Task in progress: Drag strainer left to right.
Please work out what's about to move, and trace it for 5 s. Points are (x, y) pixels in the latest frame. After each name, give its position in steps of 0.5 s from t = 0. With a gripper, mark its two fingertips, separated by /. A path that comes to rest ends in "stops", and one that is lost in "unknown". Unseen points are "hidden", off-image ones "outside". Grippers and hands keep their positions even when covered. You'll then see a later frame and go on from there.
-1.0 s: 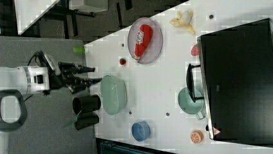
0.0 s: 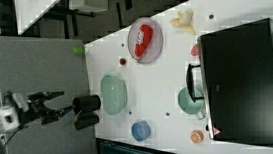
green oval strainer: (113, 95) (113, 95) (113, 95) (114, 95) (117, 96) (123, 95) (129, 94) (139, 93) (150, 92) (160, 90) (162, 90)
robot gripper: (64, 93)/(73, 107) (93, 99)/(97, 113) (109, 97)/(111, 111) (115, 90)/(117, 105) (124, 87)/(127, 104) (129, 86)/(131, 104) (134, 86)/(135, 104) (145, 83)/(146, 103) (157, 81)/(158, 102) (170, 79)/(170, 101) (154, 81)/(157, 102)

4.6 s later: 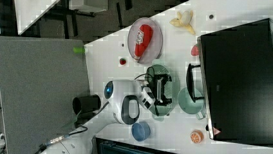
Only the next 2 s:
robot gripper: (171, 79)/(171, 101) (152, 81)/(155, 102) (132, 84)/(139, 103) (112, 92)/(120, 111) (93, 106)/(102, 125)

